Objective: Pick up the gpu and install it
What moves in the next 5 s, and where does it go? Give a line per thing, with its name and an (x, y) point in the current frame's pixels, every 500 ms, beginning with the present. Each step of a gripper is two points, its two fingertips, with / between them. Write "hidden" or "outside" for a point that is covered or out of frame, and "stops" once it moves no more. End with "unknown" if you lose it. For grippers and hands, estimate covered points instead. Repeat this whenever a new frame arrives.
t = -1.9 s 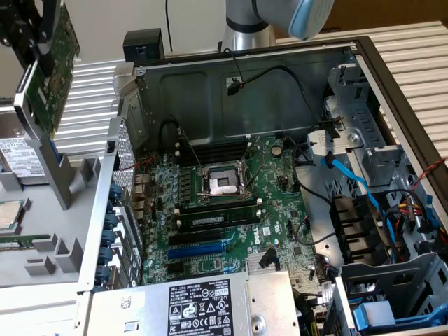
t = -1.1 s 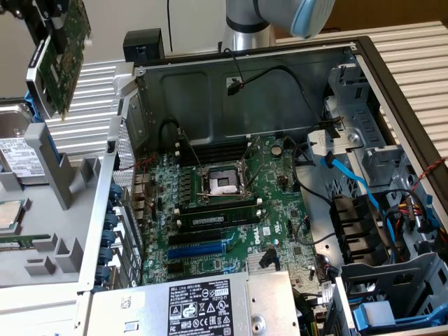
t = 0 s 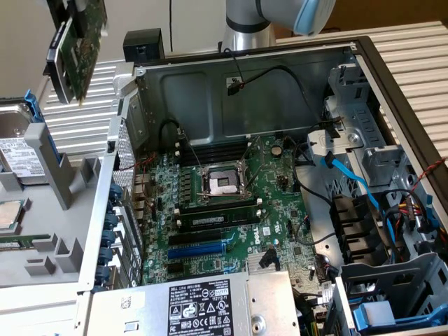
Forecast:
green and black graphics card: (78, 39) (95, 39) (112, 38) (130, 38) (142, 42) (154, 46) (166, 50) (177, 53) (187, 56) stops
black two-finger gripper: (69, 38)/(80, 37) (86, 37)/(98, 36) (104, 36)/(115, 36) (121, 36)/(133, 35) (133, 39)/(146, 39) (146, 43)/(159, 43) (158, 47)/(171, 46) (170, 51)/(184, 50) (179, 54)/(193, 53) stops

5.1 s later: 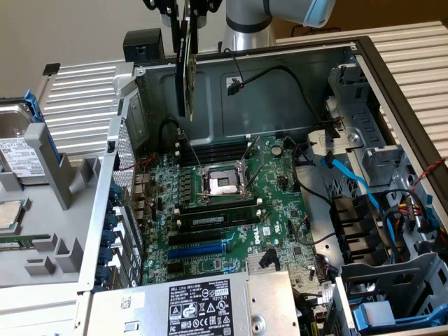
green and black graphics card: (187, 56) (188, 60) (188, 63) (189, 66) (192, 66) (203, 65) (209, 65) (211, 66) (210, 67) (208, 68) (206, 69)
black two-finger gripper: (179, 54)/(193, 53) (180, 58)/(194, 57) (180, 61)/(195, 61) (181, 65)/(196, 64) (183, 65)/(198, 64) (194, 65)/(209, 63) (201, 65)/(215, 62) (204, 66)/(218, 62) (203, 67)/(216, 63) stops

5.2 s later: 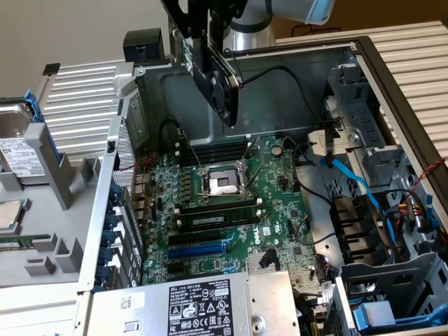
green and black graphics card: (206, 69) (204, 70) (203, 71) (202, 71) (204, 72) (211, 72) (219, 71) (218, 71) (218, 70) (218, 69) (217, 67)
black two-finger gripper: (201, 70)/(214, 64) (201, 72)/(212, 65) (202, 73)/(213, 66) (204, 74)/(214, 67) (206, 75)/(215, 68) (214, 75)/(222, 67) (223, 74)/(230, 66) (223, 75)/(229, 67) (223, 74)/(228, 66) (225, 72)/(229, 64) (224, 70)/(228, 62)

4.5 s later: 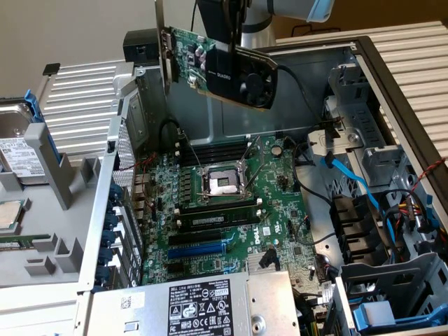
green and black graphics card: (218, 69) (217, 67) (216, 67) (216, 71) (217, 76) (218, 81) (219, 87) (219, 92) (219, 97) (219, 102) (219, 107)
black two-finger gripper: (225, 72)/(229, 64) (224, 70)/(228, 62) (224, 70)/(227, 62) (225, 75)/(227, 66) (227, 79)/(228, 70) (230, 84)/(230, 75) (232, 90)/(232, 81) (232, 95)/(232, 86) (232, 100)/(231, 91) (232, 105)/(231, 96) (232, 110)/(231, 101)

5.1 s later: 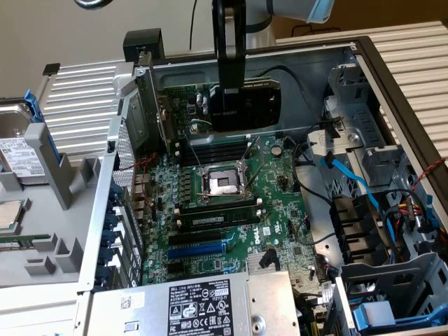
green and black graphics card: (219, 108) (217, 112) (216, 115) (214, 118) (212, 122) (210, 127) (209, 131) (209, 136) (209, 142) (209, 149) (207, 155)
black two-finger gripper: (232, 111)/(231, 102) (230, 114)/(229, 105) (227, 117)/(227, 108) (225, 121)/(225, 111) (223, 124)/(223, 115) (222, 129)/(221, 120) (221, 134)/(220, 124) (221, 138)/(220, 129) (220, 145)/(219, 135) (219, 151)/(219, 142) (218, 158)/(217, 149)

